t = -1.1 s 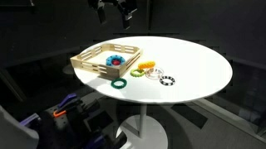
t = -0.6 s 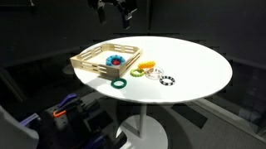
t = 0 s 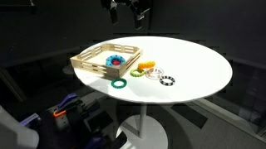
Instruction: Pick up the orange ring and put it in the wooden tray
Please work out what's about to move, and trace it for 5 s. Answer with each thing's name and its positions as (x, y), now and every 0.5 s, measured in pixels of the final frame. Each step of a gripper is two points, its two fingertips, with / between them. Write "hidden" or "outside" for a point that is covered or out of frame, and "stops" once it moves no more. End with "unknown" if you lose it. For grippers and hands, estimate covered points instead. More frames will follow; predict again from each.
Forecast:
orange ring: (146, 65) (146, 65) (146, 65) (146, 65) (146, 65) (147, 65) (148, 61) (143, 57) (137, 50) (130, 43) (123, 41)
gripper: (137, 29)/(116, 25) (148, 31)/(130, 26) (151, 46)/(135, 40) (155, 60)/(141, 54) (160, 63)/(146, 58) (160, 66)/(150, 62) (156, 65)/(153, 64) (149, 59)/(147, 59) (144, 50)/(143, 49) (136, 43)/(135, 42) (129, 44)/(127, 43)

